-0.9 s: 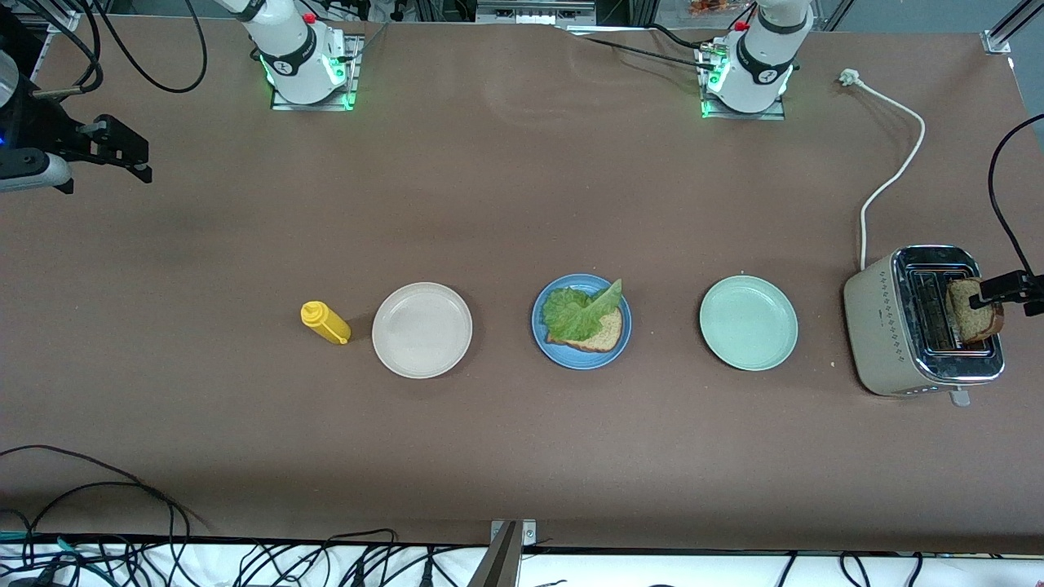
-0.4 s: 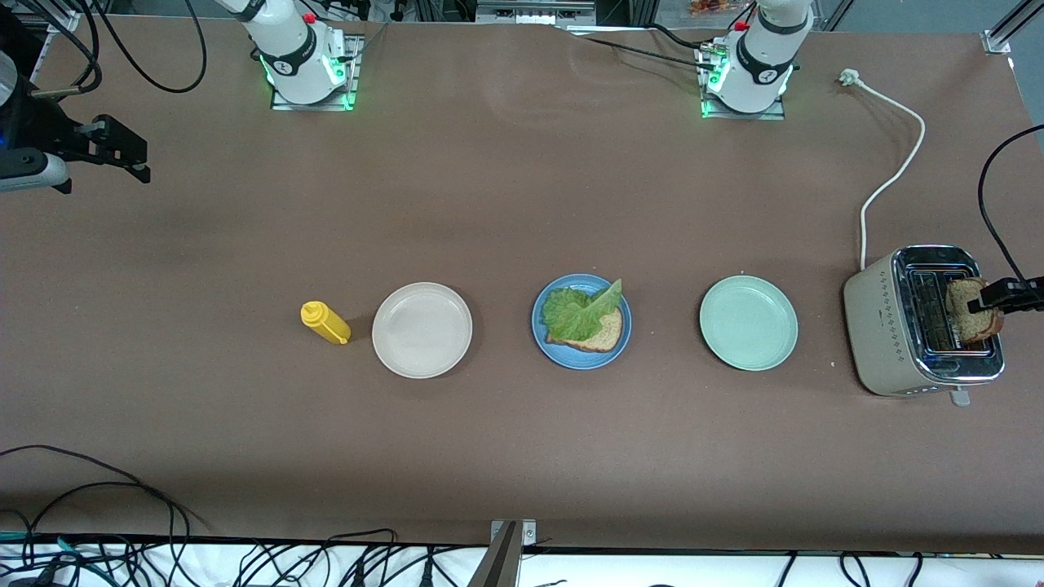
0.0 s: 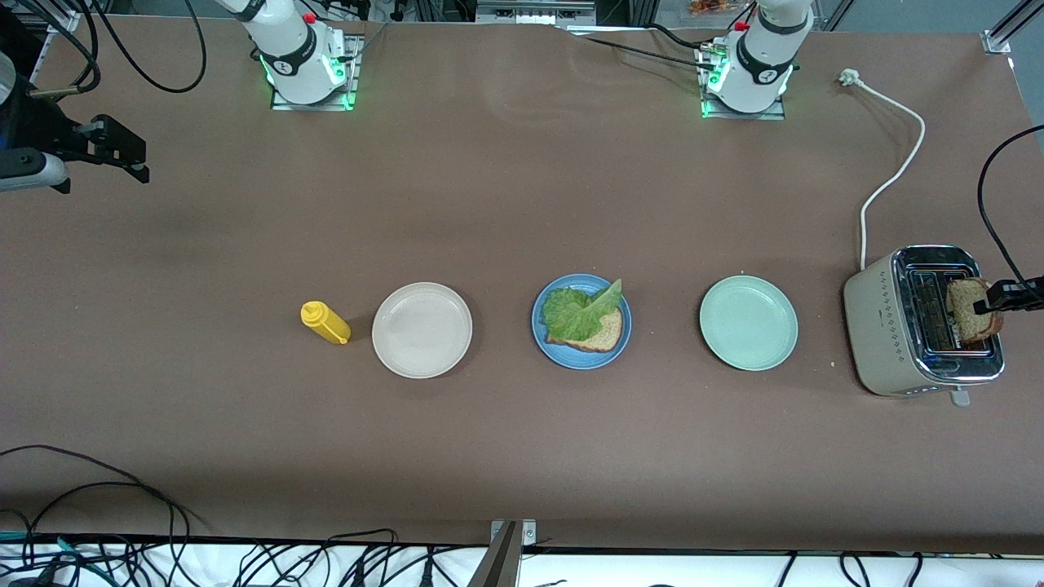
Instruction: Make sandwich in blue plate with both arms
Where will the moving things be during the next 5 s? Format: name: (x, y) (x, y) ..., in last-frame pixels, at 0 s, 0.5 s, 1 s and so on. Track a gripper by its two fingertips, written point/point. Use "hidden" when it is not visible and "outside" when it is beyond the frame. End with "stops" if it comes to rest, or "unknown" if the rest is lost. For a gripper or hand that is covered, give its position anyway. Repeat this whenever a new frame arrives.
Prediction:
brown bread slice: (966, 311) (973, 310) (957, 302) (860, 298) (754, 300) (649, 302) (577, 304) (580, 307) stops
robot's left gripper: (978, 308)/(985, 309) (989, 306)/(993, 306) (998, 292)/(1004, 293) (870, 284)/(875, 287) (703, 265)/(707, 269) (604, 288)/(606, 290) (596, 306)/(598, 309) (598, 306)/(606, 318) (619, 309)/(637, 335) (667, 319)/(688, 350) (711, 296)/(742, 332)
robot's right gripper: (70, 187)/(143, 178) (70, 187)/(142, 177) (63, 186)/(136, 178) (60, 185)/(134, 177) (59, 185)/(132, 177) (52, 184)/(126, 177) (51, 184)/(125, 177) (72, 193)/(144, 185) (88, 201)/(160, 190) (76, 202)/(148, 193) (65, 204)/(137, 196)

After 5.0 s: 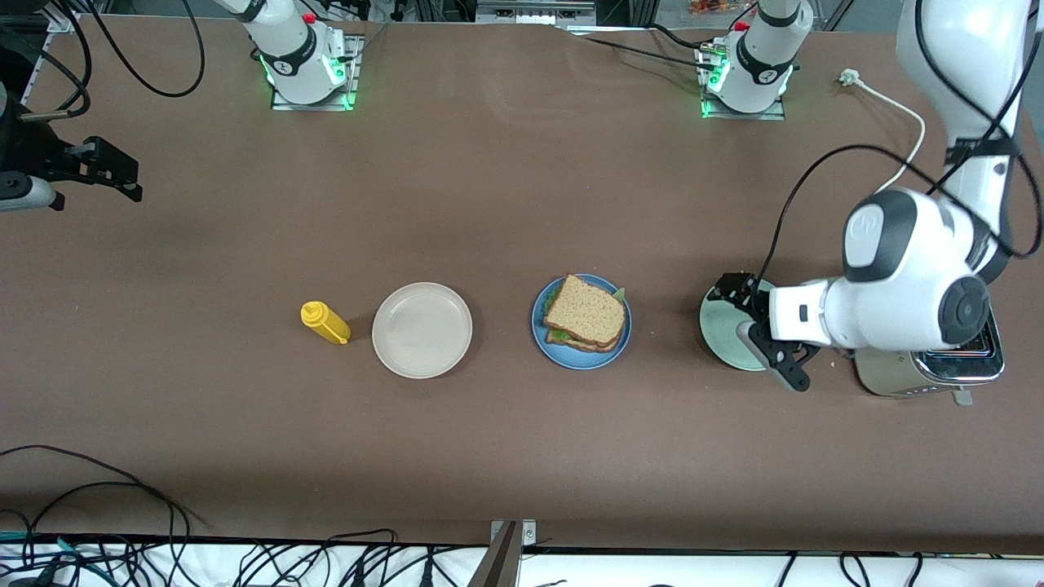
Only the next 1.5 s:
robot's left gripper: (712, 295)/(743, 332) (774, 228)/(828, 259) (816, 210)/(883, 225) (839, 219)/(905, 229)

